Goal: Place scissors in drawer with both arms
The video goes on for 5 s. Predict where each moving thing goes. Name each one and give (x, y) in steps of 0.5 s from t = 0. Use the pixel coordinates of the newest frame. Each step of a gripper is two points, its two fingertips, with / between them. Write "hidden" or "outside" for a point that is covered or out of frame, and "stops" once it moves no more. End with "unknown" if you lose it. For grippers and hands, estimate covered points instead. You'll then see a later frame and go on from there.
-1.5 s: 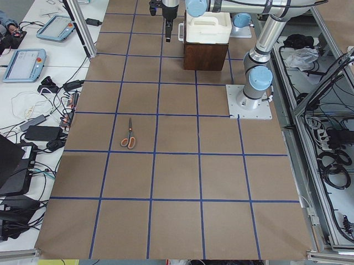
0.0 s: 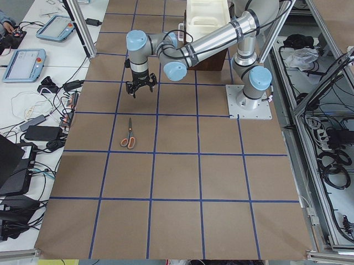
robot's left gripper: (136, 97)/(151, 91) (127, 116)/(144, 115) (124, 125)/(140, 126) (124, 128)/(139, 129) (123, 131)/(138, 132) (123, 135)/(138, 136) (125, 136)/(137, 136) (128, 136)/(134, 136) (130, 136)/(132, 136) (128, 135)/(136, 135) (125, 134)/(140, 134)
robot's right gripper: outside outside (159, 4)/(171, 2) (161, 15)/(174, 14) (163, 24)/(176, 22) (164, 29)/(177, 27) (166, 33)/(179, 31) (170, 33)/(182, 31) (171, 35)/(182, 32) (171, 37)/(183, 34) (171, 38)/(183, 35)

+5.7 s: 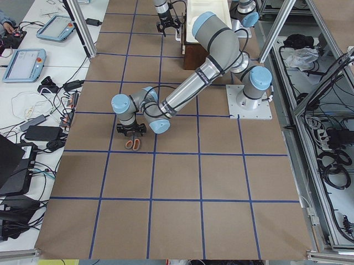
orange-handled scissors: (133, 139) (133, 139) (133, 139) (133, 133) (133, 122) (136, 98) (141, 73) (149, 56) (155, 46) (156, 44) (157, 43)
wooden drawer with white handle: (194, 36) (190, 36) (186, 36) (183, 36) (181, 36) (178, 36) (176, 36) (174, 36) (172, 36) stops
robot's left gripper: (127, 135)/(142, 135) (130, 135)/(140, 135) (132, 135)/(138, 135) (132, 134)/(137, 134) (132, 120)/(137, 120) (133, 99)/(138, 99) (140, 72)/(145, 72) (149, 52)/(154, 52) (154, 45)/(159, 44) stops
robot's right gripper: (167, 38)/(179, 35) (162, 37)/(174, 34) (158, 38)/(170, 35) (155, 38)/(167, 35) (153, 38)/(165, 35) (151, 38)/(163, 35) (149, 37)/(161, 35) (147, 37)/(159, 34) (145, 36)/(158, 33) (144, 36)/(156, 34) (142, 36)/(155, 34)

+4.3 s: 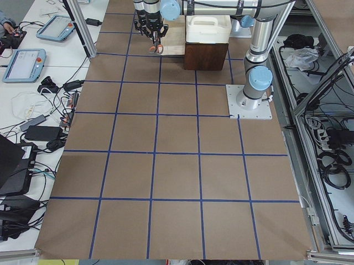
orange-handled scissors: (156, 44) (157, 44) (157, 43) (158, 43) (158, 43) (158, 43) (158, 42) (159, 40) (161, 38) (163, 35) (166, 32)
robot's left gripper: (155, 44)/(160, 44) (155, 44)/(160, 44) (156, 42)/(161, 42) (156, 42)/(161, 42) (157, 42)/(161, 42) (157, 42)/(162, 42) (157, 42)/(162, 42) (158, 39)/(163, 39) (159, 38)/(164, 38) (161, 36)/(166, 35) (165, 32)/(169, 32)
robot's right gripper: (144, 37)/(157, 34) (143, 36)/(155, 34) (142, 34)/(155, 32) (143, 24)/(156, 22) (145, 7)/(157, 2) outside outside outside stops

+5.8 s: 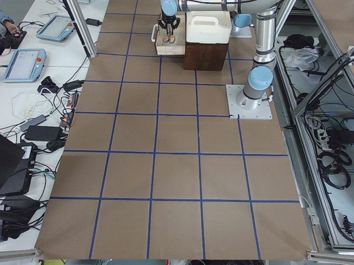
robot's left gripper: (168, 35)/(172, 35) (170, 36)/(174, 36) (170, 37)/(174, 37) (171, 39)/(175, 39) (168, 37)/(178, 37) (161, 29)/(174, 28) (155, 32)/(169, 28) (157, 37)/(164, 27) (158, 44)/(162, 34) stops

